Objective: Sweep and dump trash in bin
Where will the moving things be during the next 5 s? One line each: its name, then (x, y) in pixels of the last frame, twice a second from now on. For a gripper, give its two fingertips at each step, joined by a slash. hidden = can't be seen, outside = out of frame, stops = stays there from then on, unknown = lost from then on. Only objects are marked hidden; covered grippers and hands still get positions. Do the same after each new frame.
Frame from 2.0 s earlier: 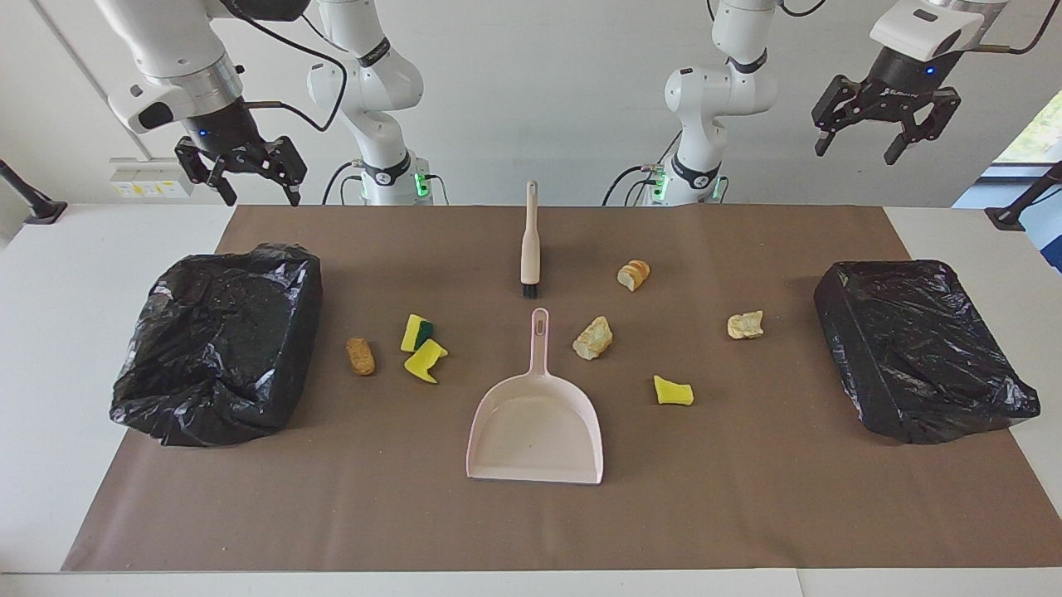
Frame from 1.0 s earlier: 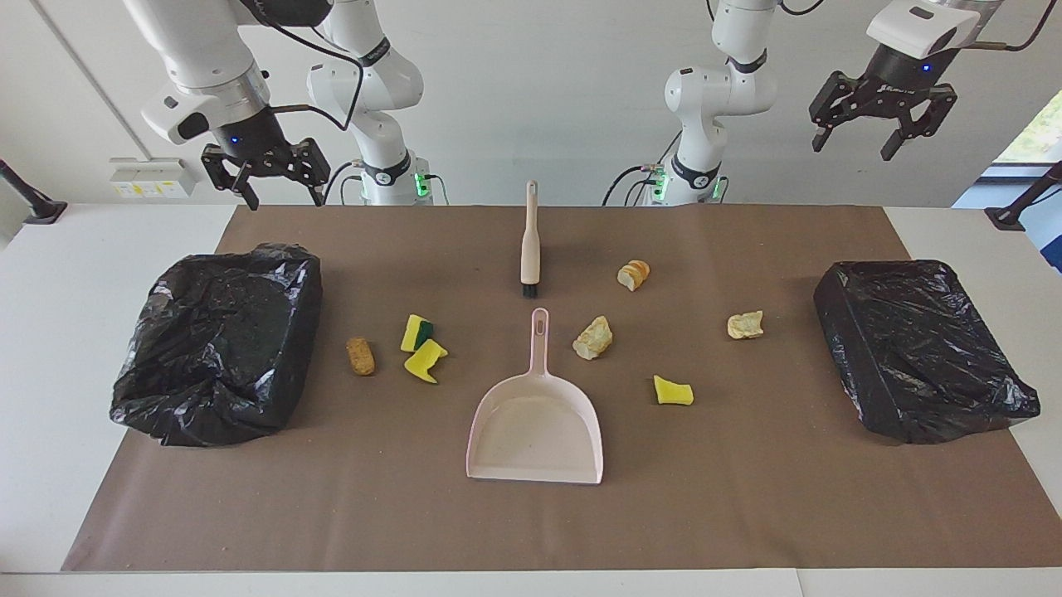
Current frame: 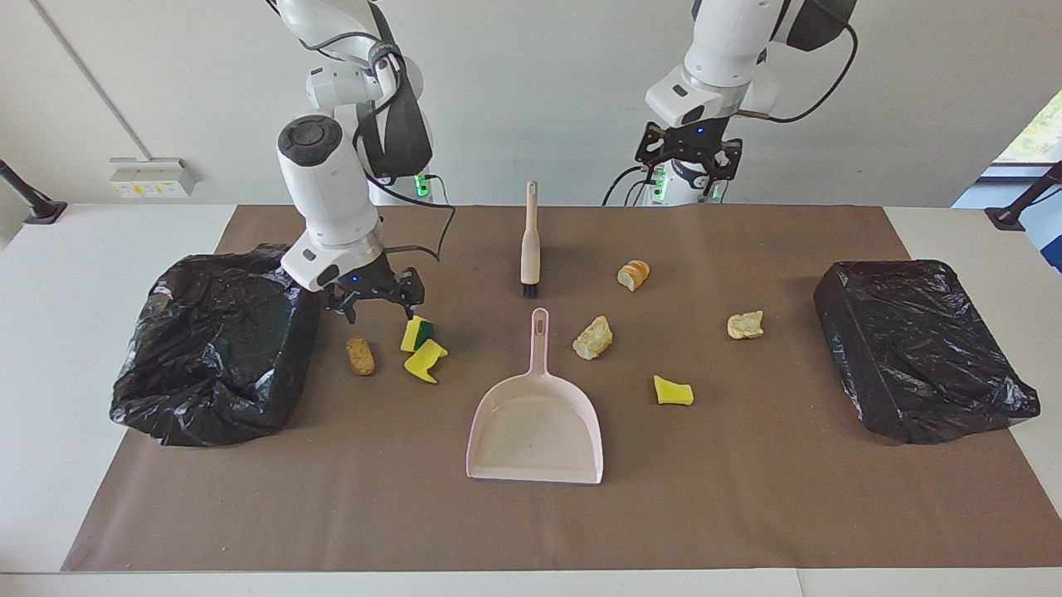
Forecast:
pink dustpan: (534, 421) (534, 421) (534, 421) (534, 421) (534, 421) (534, 421) (535, 421) (535, 414) (529, 381) (521, 341) (514, 327)
wooden-handled brush: (531, 244) (531, 244) (531, 244) (531, 244) (531, 244) (548, 244) (565, 246) (623, 262) (721, 296) (750, 312) (738, 326)
small pale bread chunk: (745, 325) (745, 325) (745, 325) (745, 325) (745, 325) (745, 325) (745, 325) (745, 325) (743, 325) (736, 322) (712, 326)
robot's left gripper: (633, 188)/(684, 197) (559, 200)/(603, 207) (513, 204)/(551, 210) (518, 207)/(551, 211) (525, 213)/(541, 215) (539, 219)/(550, 219) (584, 213)/(595, 212) (670, 244)/(682, 241) (753, 265)/(765, 262) (750, 275)/(761, 272) (703, 288)/(715, 287)
robot's right gripper: (363, 328)/(416, 325) (433, 348)/(481, 345) (487, 331)/(534, 330) (505, 335)/(550, 335) (516, 339)/(562, 337) (523, 342)/(556, 341) (530, 344)/(545, 344) (504, 327)/(519, 322) (438, 286)/(449, 274) (459, 298)/(466, 285) (442, 298)/(448, 285)

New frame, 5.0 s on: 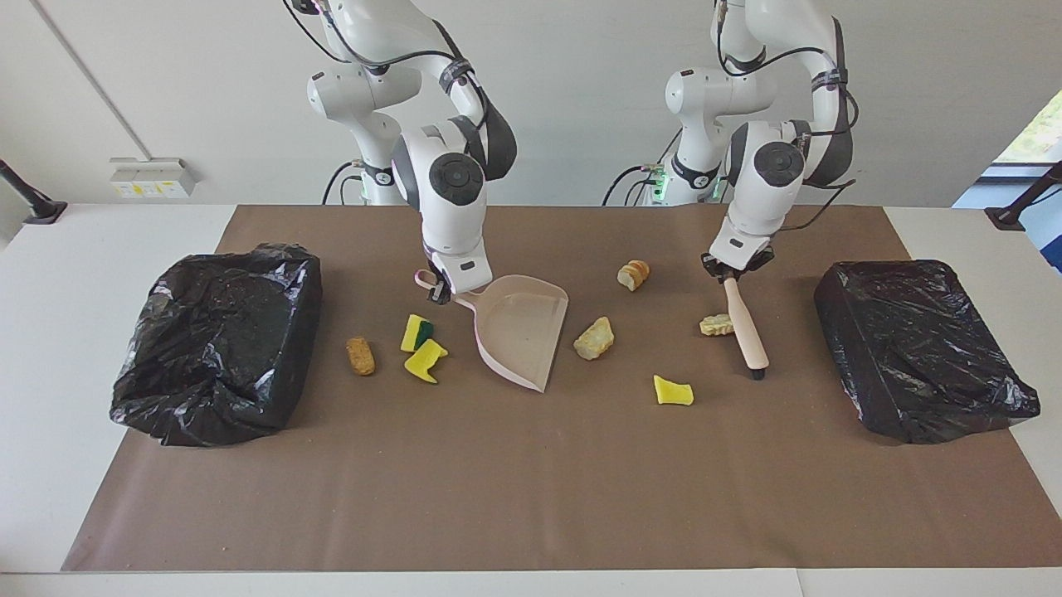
wooden-handled brush: (743, 325) (656, 343) (616, 342) (576, 319) (601, 284) (632, 252) (661, 238) (636, 243) (612, 282) (591, 292) (556, 285)
small croissant: (632, 275) (632, 275) (632, 275) (632, 275) (632, 275) (632, 275) (631, 276) (628, 278) (595, 305) (574, 310) (534, 302)
large pale bread chunk: (594, 338) (592, 342) (556, 348) (527, 345) (516, 339) (511, 335) (519, 333) (518, 333) (505, 332) stops
small pale bread chunk: (717, 325) (630, 343) (588, 356) (558, 348) (549, 333) (545, 321) (554, 318) (553, 317) (540, 317) (536, 317) (526, 319)
yellow-green sponge piece: (672, 391) (634, 398) (588, 398) (565, 394) stops
robot's left gripper: (707, 287)/(719, 285) (638, 301)/(650, 301) (579, 289)/(590, 291) (565, 257)/(576, 260) (602, 214)/(614, 215) (627, 203)/(638, 200) (629, 205)/(638, 200) (589, 231)/(597, 225) (579, 265)/(587, 259) (559, 250)/(570, 251) (541, 241)/(553, 244)
robot's right gripper: (443, 298)/(449, 285) (443, 294)/(450, 282) (464, 289)/(471, 277) (454, 286)/(462, 275) (452, 289)/(460, 277) (459, 293)/(466, 281) (461, 298)/(466, 286) (459, 297)/(464, 285) (444, 295)/(450, 282) stops

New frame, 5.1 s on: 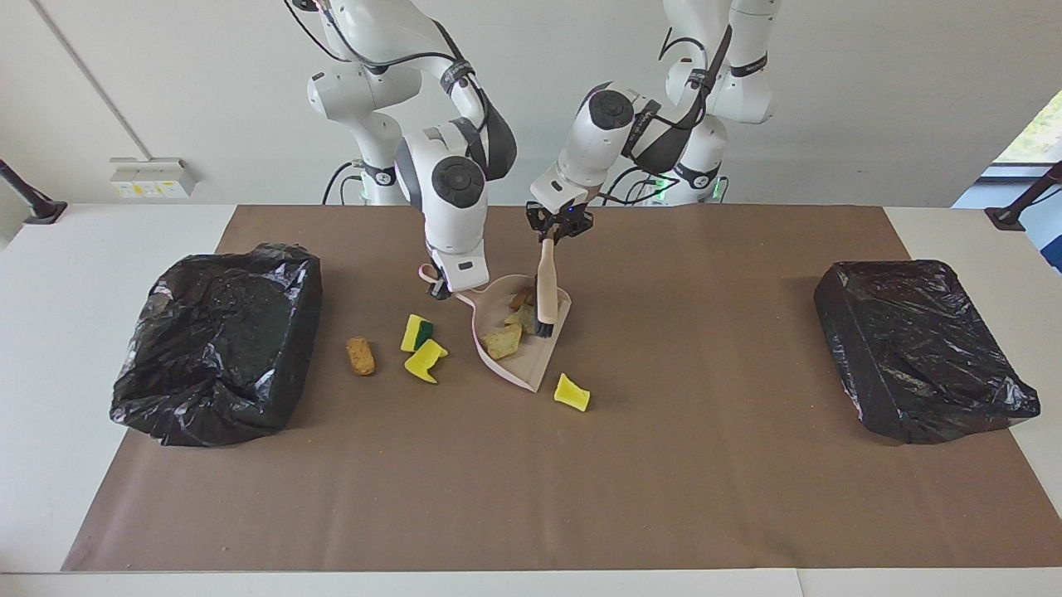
pink dustpan: (516, 327) (513, 334) (525, 336) (530, 336) (526, 334) (527, 332) (530, 330) (532, 331) (528, 332) (479, 341) (420, 347)
wooden-handled brush: (548, 284) (593, 316) (613, 358) (620, 378) (602, 364) (577, 341) (555, 312) (555, 302) (610, 282) (621, 278) (628, 273)
small croissant: (523, 300) (528, 309) (540, 311) (545, 310) (541, 308) (542, 306) (544, 305) (546, 306) (545, 308) (504, 317) (454, 324)
large pale bread chunk: (501, 342) (495, 346) (505, 347) (509, 347) (506, 344) (506, 342) (506, 339) (509, 341) (508, 342) (458, 354) (398, 362)
small pale bread chunk: (523, 320) (526, 328) (536, 330) (541, 330) (537, 328) (536, 324) (535, 318) (542, 322) (539, 326) (494, 335) (439, 340)
yellow-green sponge piece: (571, 393) (571, 393) (571, 393) (571, 393) (564, 387) (549, 373) (539, 363) (540, 359) (536, 361) (489, 372) (432, 380)
robot's left gripper: (542, 241)/(553, 243) (610, 277)/(622, 279) (637, 329)/(649, 333) (635, 332)/(647, 337) (628, 326)/(639, 332) (604, 300)/(614, 307) (577, 273)/(587, 281) (598, 251)/(608, 258) (624, 235)/(636, 239) (636, 236)/(648, 236) (573, 211)/(584, 210)
robot's right gripper: (447, 293)/(454, 281) (450, 287)/(460, 277) (464, 289)/(474, 279) (465, 289)/(474, 278) (460, 289)/(469, 278) (460, 287)/(469, 277) (469, 281)/(479, 271) (471, 280)/(481, 270) (465, 280)/(475, 270) (403, 292)/(414, 281) (261, 282)/(275, 270)

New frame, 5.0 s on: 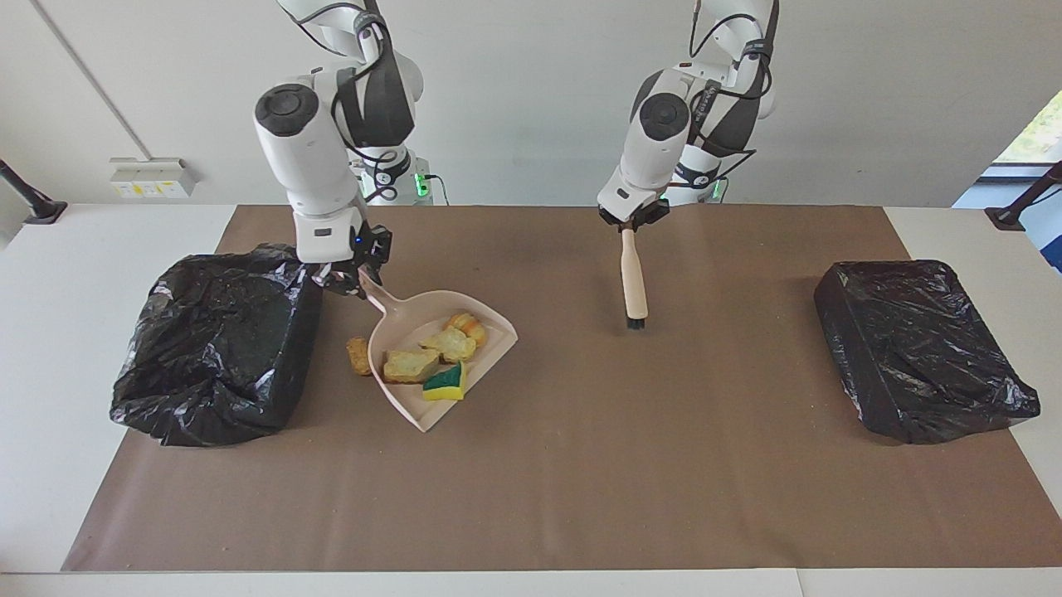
pink dustpan: (433, 350) (203, 299) (180, 285) (168, 285) (151, 280) (185, 288) (326, 335) (500, 401) (533, 403) (566, 409) (569, 410)
wooden-handled brush: (632, 275) (563, 233) stops
small croissant: (466, 327) (243, 276) (219, 261) (259, 275) (277, 285) (277, 285) hidden (277, 285) stops
large pale bread chunk: (412, 365) (178, 311) (186, 305) (239, 321) (235, 330) stops
small pale bread chunk: (451, 343) (223, 291) (216, 279) (242, 269) (256, 270) stops
yellow-green sponge piece: (445, 383) (215, 324) (227, 314) (271, 313) (270, 315) (270, 315) hidden (270, 315) stops
robot's left gripper: (577, 213)/(588, 212) (552, 200)/(563, 199) (548, 200)/(562, 200) (551, 214)/(592, 215) (631, 216)/(683, 224) (723, 191)/(783, 198) (752, 188)/(813, 194) (816, 191)/(880, 198) (809, 188)/(873, 196) (817, 187)/(881, 194) (791, 200)/(857, 210)
robot's right gripper: (272, 284)/(286, 272) (109, 248)/(124, 237) (79, 252)/(87, 237) (73, 256)/(77, 240) (40, 235)/(45, 219) (163, 242)/(176, 230) (327, 272)/(344, 264) (483, 320)/(499, 318) (558, 331)/(573, 331) (552, 310)/(592, 311) (527, 221)/(573, 221)

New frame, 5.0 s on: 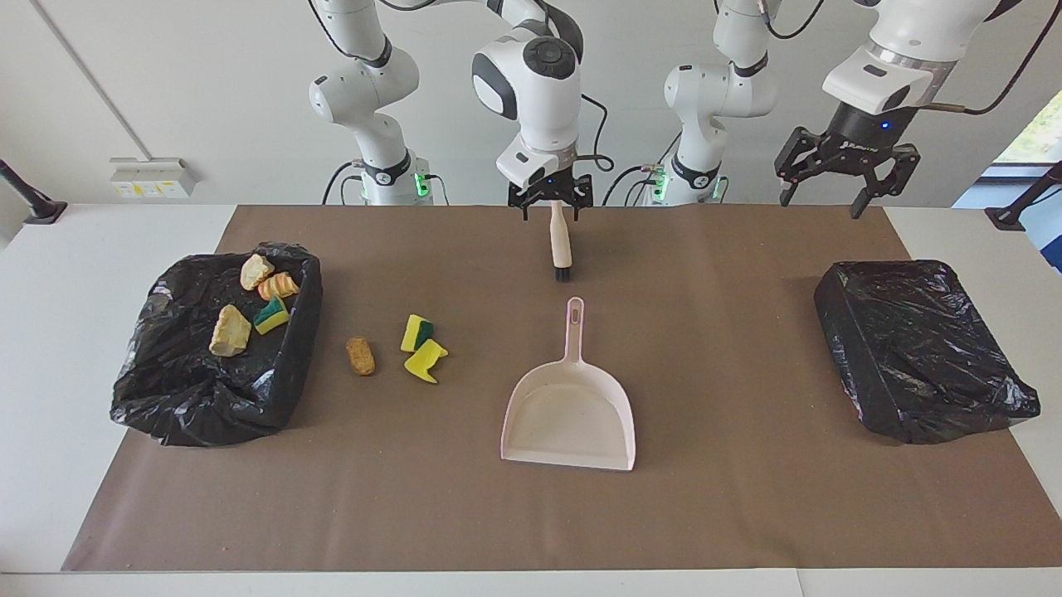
pink dustpan: (569, 410) (569, 410) (569, 410) (569, 410) (569, 410) (569, 410) (567, 410) (567, 397) (563, 380) (559, 369) (559, 358)
wooden-handled brush: (559, 229) (559, 229) (559, 229) (559, 229) (559, 229) (559, 229) (545, 225) (489, 243) (429, 274) (376, 302) (366, 313)
brown nugget: (360, 355) (360, 355) (360, 355) (360, 355) (360, 355) (360, 355) (360, 355) (360, 355) (360, 355) (361, 355) (384, 350)
robot's left gripper: (786, 205)/(851, 216) (685, 285)/(745, 303) (587, 325)/(638, 339) (561, 328)/(607, 340) (552, 327)/(597, 336) (560, 331)/(587, 336) (567, 332)/(582, 334) (584, 320)/(600, 323) (605, 307)/(617, 315) (622, 310)/(631, 322) (622, 307)/(630, 319)
robot's right gripper: (528, 215)/(573, 215) (534, 180)/(573, 178) (536, 183)/(573, 183) (537, 197)/(573, 195) (546, 199)/(565, 198) (552, 198)/(562, 197) (527, 187)/(537, 186) (475, 203)/(485, 203) (409, 241)/(421, 242) (323, 270)/(336, 270) (347, 274)/(359, 274)

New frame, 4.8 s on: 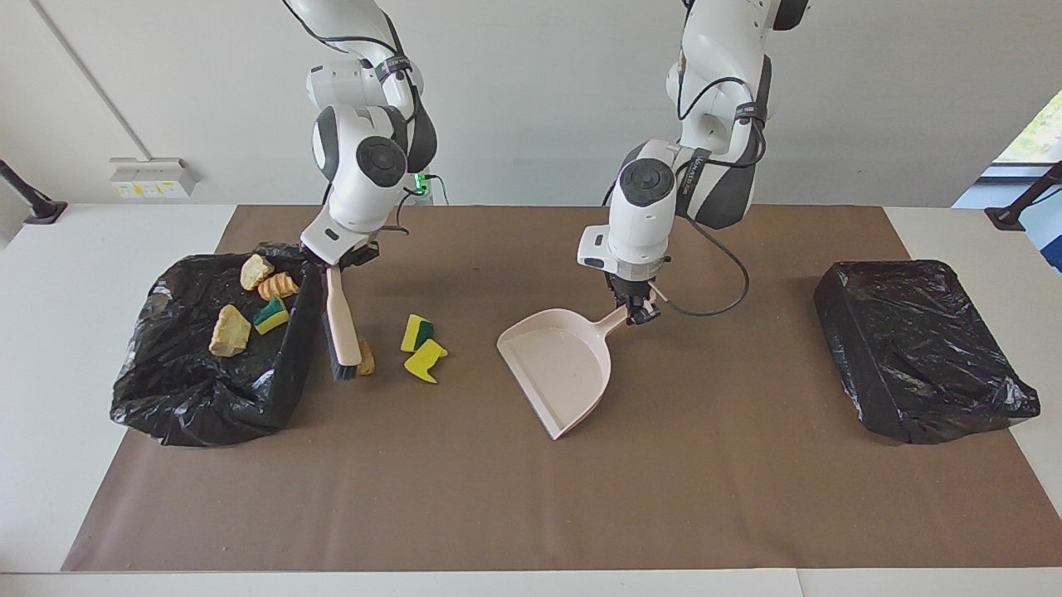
pink dustpan: (561, 363) (556, 352) (553, 343) stops
wooden-handled brush: (340, 317) (393, 310) (433, 304) (433, 303) (442, 302) (502, 292) (478, 292) (483, 329) (518, 310) (486, 286) (480, 273)
yellow-green sponge piece: (417, 333) (439, 329) (458, 323) (468, 316) (477, 309) (499, 305) (511, 307) (511, 315) (537, 309) (529, 311) (529, 310)
notched yellow sponge piece: (425, 360) (447, 359) (465, 359) (470, 360) (475, 361) (486, 365) (487, 365) (500, 362) (540, 345) stops
brown nugget: (362, 355) (408, 345) (444, 337) (449, 335) (465, 335) (525, 333) (533, 335) (531, 335) (563, 326) stops
robot's right gripper: (326, 273)/(338, 273) (381, 269)/(393, 270) (435, 255)/(447, 255) (407, 256)/(419, 258) (465, 247)/(476, 248) (514, 238)/(525, 238) (441, 254)/(453, 253) (443, 285)/(454, 281) (492, 263)/(502, 258) (458, 231)/(470, 227) (475, 217)/(487, 217)

